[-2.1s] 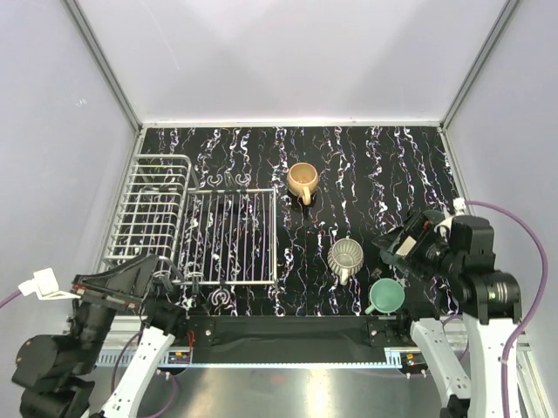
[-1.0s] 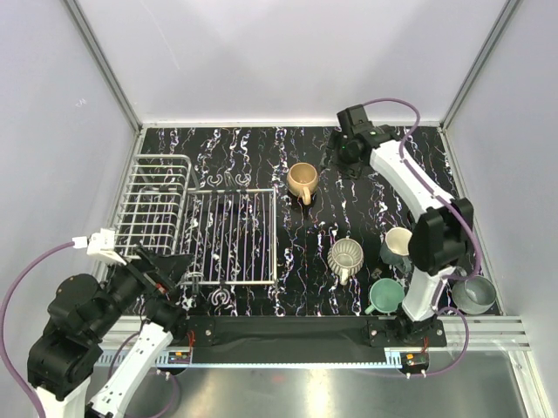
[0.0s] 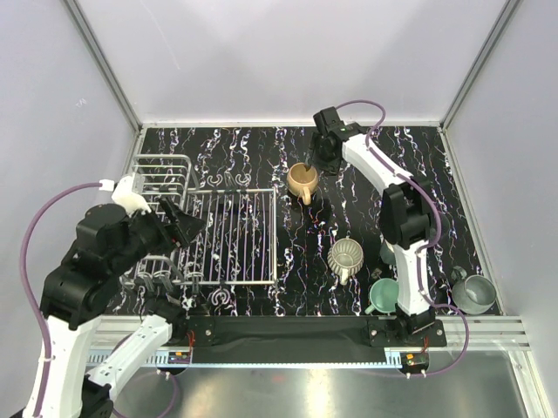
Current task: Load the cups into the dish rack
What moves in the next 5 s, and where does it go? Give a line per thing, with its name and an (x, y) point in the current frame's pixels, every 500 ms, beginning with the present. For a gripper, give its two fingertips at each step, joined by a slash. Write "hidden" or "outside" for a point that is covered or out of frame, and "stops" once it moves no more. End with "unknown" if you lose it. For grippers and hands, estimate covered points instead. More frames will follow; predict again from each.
tan mug: (303, 181) (303, 181) (303, 181) (303, 185) (305, 202) (310, 227) (310, 231) (310, 231) (310, 231) (310, 231) (312, 226)
robot's left gripper: (180, 227)/(204, 221) (201, 211)/(225, 207) (236, 215)/(262, 216) (239, 211)/(263, 212) (254, 214)/(271, 215) (259, 214)/(281, 213) (259, 218)/(280, 215) (279, 205)/(300, 203) (285, 212)/(302, 213) (287, 224)/(302, 225) (294, 228)/(295, 228)
robot's right gripper: (308, 171)/(324, 175) (308, 176)/(320, 179) (312, 180)/(321, 182) (319, 185)/(319, 185) (324, 199)/(324, 199) (328, 226)/(329, 226) (313, 225)/(336, 222) (348, 200)/(381, 203) (360, 220)/(393, 223) (357, 226)/(389, 228) (351, 232)/(382, 235)

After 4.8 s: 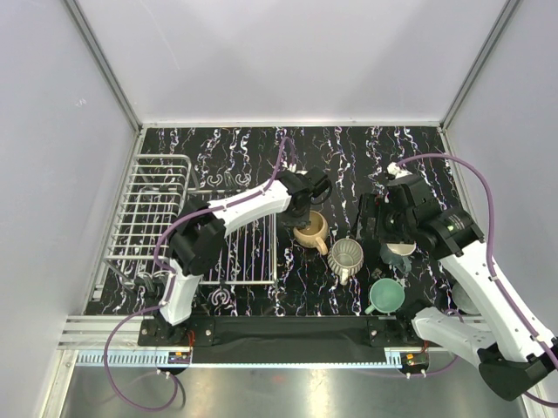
tan mug: (310, 231) (314, 216) (279, 214) (257, 210) (253, 203) (255, 198) (255, 196) (256, 196) (263, 192) (242, 207) (224, 211)
robot's left gripper: (293, 228)/(296, 228) (296, 215)/(297, 215) (255, 202)/(256, 202) (242, 205)/(243, 205) (236, 198)/(237, 198) (242, 192)/(243, 192) (246, 194)/(247, 194) (238, 197)/(247, 195) (193, 212)/(217, 204) (168, 205)/(193, 197) (163, 207)/(190, 199)
robot's right gripper: (353, 231)/(384, 233) (336, 234)/(363, 237) (287, 226)/(299, 232) (269, 226)/(276, 234) (275, 228)/(285, 236) (259, 224)/(265, 231) (258, 219)/(260, 224) (256, 222)/(256, 224) (270, 214)/(274, 214) (246, 225)/(251, 223) (232, 225)/(236, 223)

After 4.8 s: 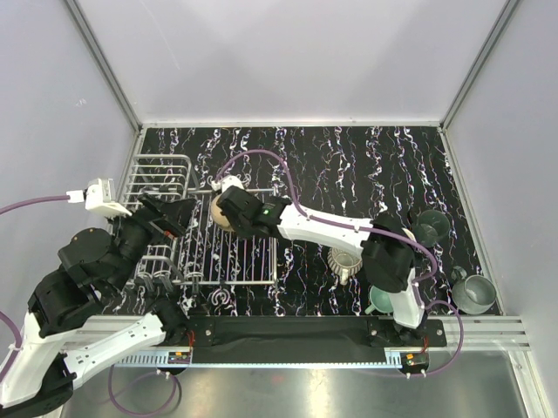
tan mug: (228, 212) (215, 209) (207, 207) stops
robot's left gripper: (166, 206)/(193, 198) (152, 210)/(180, 198) (146, 211)/(174, 198) (145, 211)/(172, 199) (149, 212)/(177, 199) (184, 215)/(214, 208) (223, 230)/(252, 227) (235, 233)/(262, 232) (245, 230)/(271, 231) (249, 231)/(273, 233) (250, 231)/(274, 235)
robot's right gripper: (240, 229)/(244, 227) (222, 222)/(226, 219) (219, 224)/(222, 221) (214, 226)/(223, 219) (215, 225)/(232, 214) (257, 222)/(280, 213) (378, 197)/(402, 205) (455, 225)/(472, 242) (470, 243)/(479, 263) (469, 258)/(476, 277) (477, 261)/(483, 280)

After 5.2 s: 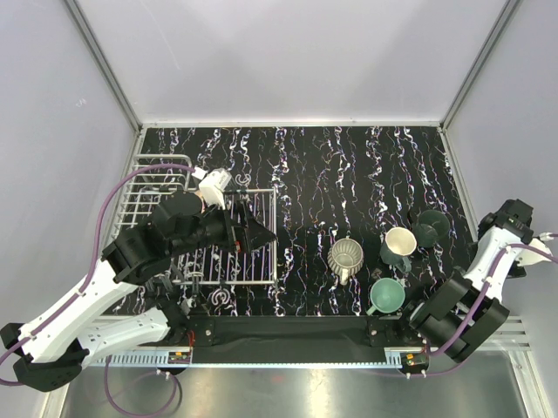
round grey mug: hidden hidden hidden hidden hidden (443, 184) (381, 189) (335, 203) (328, 218) stops
robot's left gripper: (250, 232)/(274, 235) (249, 232)/(274, 236) (248, 232)/(273, 236) (246, 234)/(271, 238) (246, 235)/(270, 239) (247, 234)/(271, 239) (241, 232)/(265, 235) (236, 228)/(262, 230) (243, 226)/(270, 226) (253, 218)/(281, 216) (280, 192)/(305, 190)
robot's right gripper: (476, 264)/(482, 282) (471, 270)/(475, 285) (473, 274)/(475, 283) (474, 277)/(475, 280) (481, 273)/(482, 275) (483, 199)/(484, 201) (353, 172)/(354, 172) (324, 210)/(325, 209) (315, 219)/(316, 218) (312, 211)/(335, 202) (374, 207)/(402, 217)

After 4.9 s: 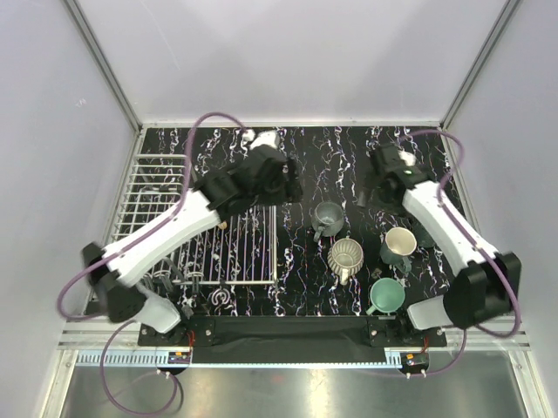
round grey mug: (328, 219) (328, 219) (328, 219) (332, 221) (321, 194) (297, 177) (280, 179) (277, 172) (274, 171) (261, 184) (243, 202)
robot's left gripper: (274, 195)/(300, 192) (305, 199)/(322, 200) (311, 212)/(325, 213) (314, 217)/(316, 217) (306, 201)/(308, 201) (280, 179)/(281, 178) (268, 184)/(269, 183) (268, 176)/(269, 175) (265, 183)/(266, 179) (214, 218)/(231, 205) (177, 219)/(199, 210)
robot's right gripper: (367, 207)/(394, 214) (372, 205)/(399, 216) (367, 211)/(393, 221) (365, 211)/(391, 221) (350, 210)/(372, 217) (316, 200)/(324, 201) (294, 207)/(300, 205) (278, 205)/(281, 203) (270, 202)/(270, 202) (273, 202)/(276, 202) (254, 229)/(258, 227)

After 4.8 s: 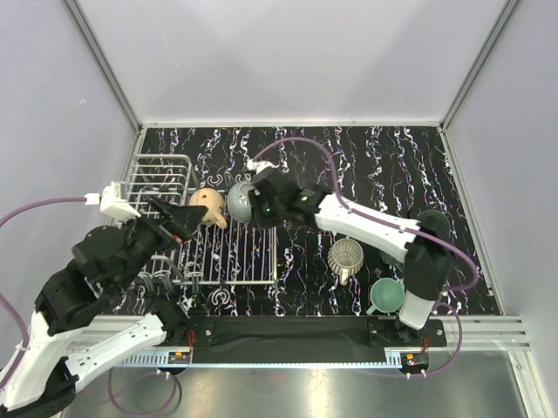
tan mug: (207, 206) (207, 206) (203, 206) (194, 207) (183, 208) stops
round grey mug: (244, 202) (241, 203) (233, 203) (223, 203) (217, 205) stops
robot's left gripper: (184, 217)/(205, 207) (176, 220)/(199, 212) (172, 221)/(195, 213) (170, 221)/(194, 213) (170, 221)/(193, 213) (171, 221)/(194, 213) (178, 221)/(201, 212) (236, 223)/(262, 220) (310, 232)/(339, 238) (324, 244)/(346, 249) (324, 249)/(343, 253)
robot's right gripper: (254, 222)/(258, 221) (253, 224)/(257, 222) (247, 220)/(250, 218) (233, 220)/(236, 219) (226, 223)/(230, 221) (215, 225)/(233, 215) (237, 212)/(259, 203) (344, 202)/(370, 205) (382, 210)/(408, 218) (390, 220)/(416, 228) (392, 222)/(418, 231)

